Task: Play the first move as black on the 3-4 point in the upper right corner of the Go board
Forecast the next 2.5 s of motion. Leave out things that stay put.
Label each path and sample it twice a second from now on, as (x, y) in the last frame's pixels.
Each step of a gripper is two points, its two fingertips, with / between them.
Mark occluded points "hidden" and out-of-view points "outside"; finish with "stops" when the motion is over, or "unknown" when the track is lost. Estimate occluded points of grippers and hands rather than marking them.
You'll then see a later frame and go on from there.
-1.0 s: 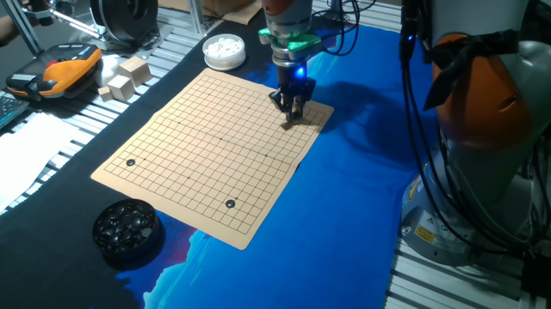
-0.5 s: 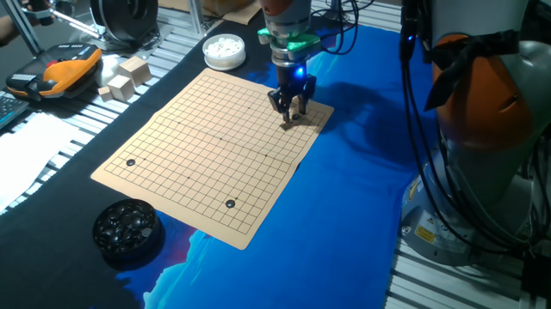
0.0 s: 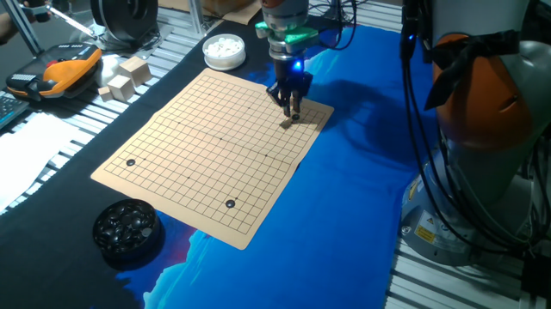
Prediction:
gripper: (288, 116)/(296, 112) (288, 104)/(288, 104) (285, 93)/(285, 93) (283, 87)/(283, 87) (283, 87)/(283, 87) (282, 91)/(282, 91)

